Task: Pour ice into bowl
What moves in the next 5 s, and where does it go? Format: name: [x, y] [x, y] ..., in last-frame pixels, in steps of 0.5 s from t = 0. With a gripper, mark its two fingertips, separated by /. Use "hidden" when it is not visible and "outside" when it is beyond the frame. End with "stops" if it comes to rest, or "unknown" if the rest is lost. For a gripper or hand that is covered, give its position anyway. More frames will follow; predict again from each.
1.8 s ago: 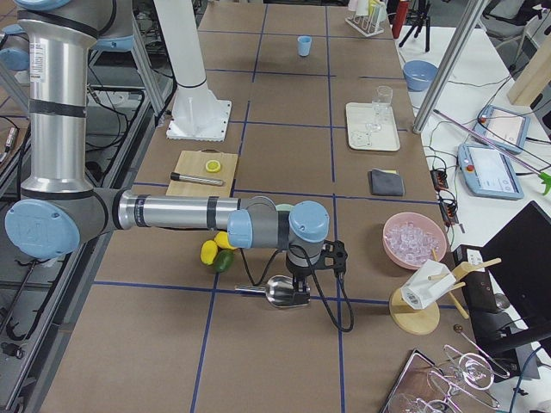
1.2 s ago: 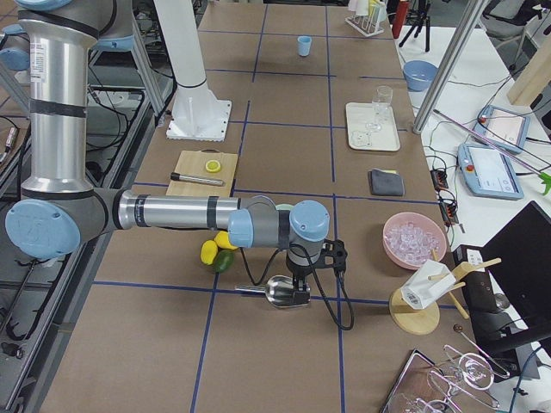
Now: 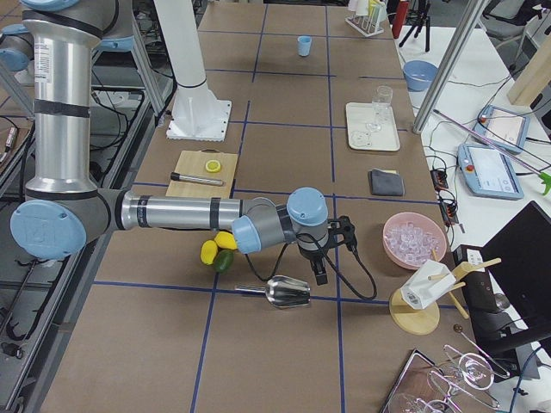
pale green bowl: [286, 223] [286, 223] [286, 223] [286, 222] [286, 218] [290, 203] [293, 168] [296, 132] [299, 99] stops
robot's right gripper: [314, 251]/[321, 279] [312, 227]/[318, 252] [299, 222]/[301, 244] [286, 227]/[288, 244] [285, 234]/[286, 237] [293, 216]/[293, 218] [304, 177]/[304, 178] [302, 138]/[302, 140] [296, 110]/[296, 111] [298, 104]/[298, 104] [297, 110]/[297, 111]

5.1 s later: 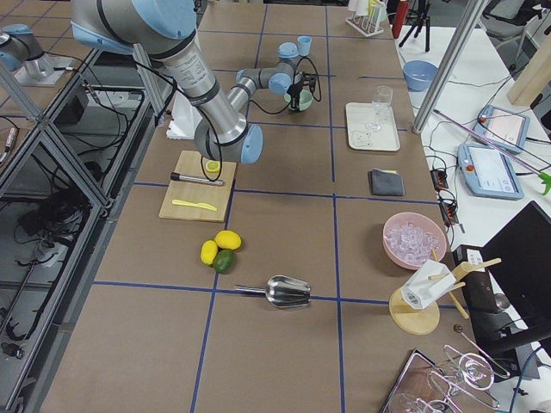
robot's left gripper: outside/[306, 1] outside/[306, 1] outside/[306, 1] outside/[307, 1] outside outside outside outside [313, 9]/[309, 15] [302, 26]/[300, 33] [297, 34]/[296, 41]
robot's right gripper: [297, 111]/[297, 111] [299, 107]/[298, 113] [312, 97]/[311, 112] [322, 113]/[324, 128] [336, 154]/[344, 173] [330, 217]/[343, 241] [319, 250]/[331, 277] [311, 257]/[322, 284] stops

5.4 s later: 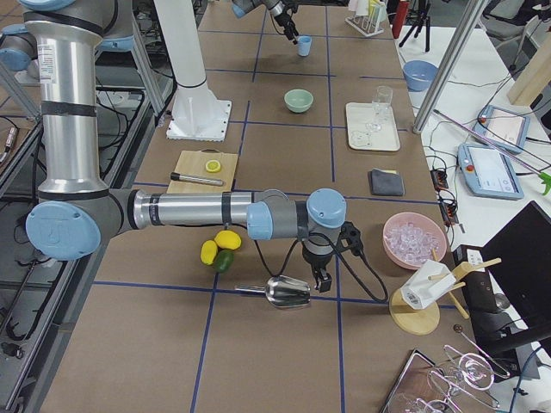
light blue cup: [304, 46] [304, 46] [304, 45] [305, 45] [306, 45] [307, 44] [310, 40] [316, 34] [323, 37] [329, 40] [330, 49]
robot's left gripper: [298, 37]/[297, 45] [301, 42]/[300, 50] [304, 47]/[302, 55] [305, 47]/[303, 55] [307, 45]/[305, 54] [308, 46]/[307, 53] [310, 43]/[308, 48] [318, 36]/[315, 42] [324, 44]/[320, 50] [331, 45]/[326, 51] [340, 45]/[336, 54]

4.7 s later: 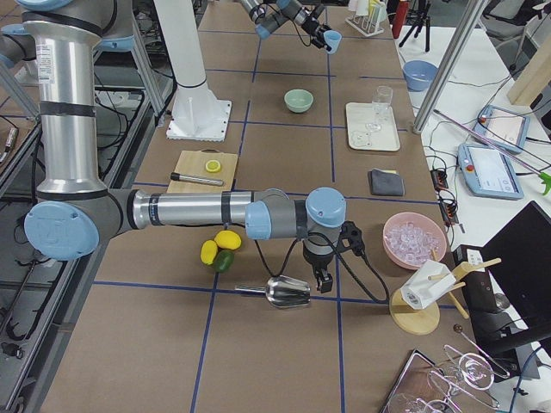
light blue cup: [331, 41] [329, 53] [327, 63] [319, 67] [315, 69] [312, 71] stops
clear ice cubes: hidden hidden hidden [319, 71] [315, 72] [312, 73] [310, 74] [309, 75] [309, 75] [307, 80] [305, 88]
robot's left gripper: [336, 43]/[331, 51] [340, 50]/[335, 59] [331, 64]/[325, 75] [325, 66]/[319, 78] [323, 66]/[317, 78] [318, 67]/[313, 79] [317, 67]/[312, 78] [317, 68]/[312, 78] [317, 66]/[313, 76] stops
robot's right gripper: [310, 259]/[320, 287] [310, 260]/[320, 288] [310, 261]/[320, 289] [309, 262]/[319, 291] [307, 264]/[316, 293] [305, 265]/[314, 295] [303, 266]/[312, 296] stops

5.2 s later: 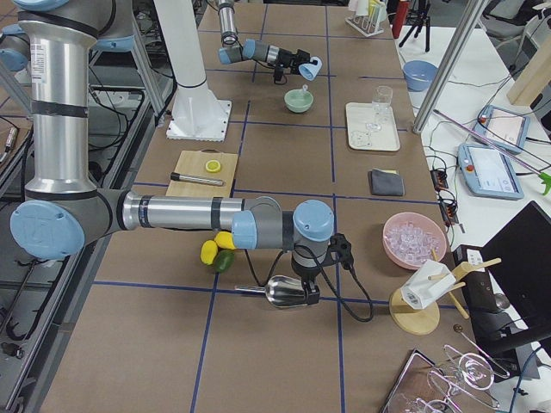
light blue cup: [310, 68] [310, 67] [310, 67] [310, 66] [310, 63] [309, 60] [309, 58] [306, 61] [306, 62] [308, 60] [315, 47]
clear ice cubes: [304, 91] [300, 101] stops
robot's left gripper: [317, 65]/[314, 72] [317, 65]/[313, 72] [317, 64]/[314, 72] [317, 62]/[314, 70] [317, 61]/[314, 67] [316, 57]/[314, 65] [316, 54]/[314, 65] [315, 59]/[310, 73] [314, 60]/[308, 72] [313, 64]/[308, 72] [319, 53]/[315, 61]

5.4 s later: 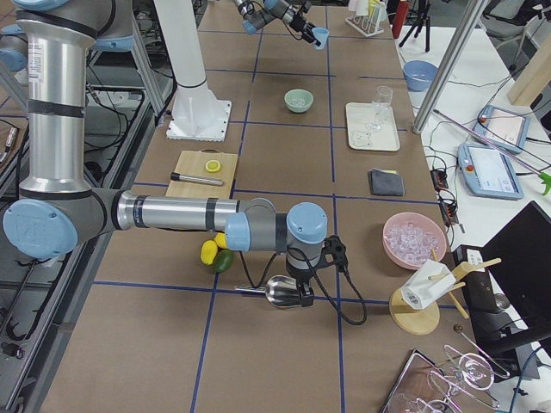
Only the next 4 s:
light blue cup: [319, 38] [315, 26] [317, 26] [313, 35] [310, 43] [308, 45] stops
robot's left gripper: [322, 40]/[320, 46] [317, 28]/[316, 33] [320, 28]/[319, 33] [316, 39]/[315, 45] [313, 45]/[311, 51] [311, 47]/[309, 53] [310, 45]/[307, 53] [310, 44]/[306, 52] [311, 40]/[306, 48]

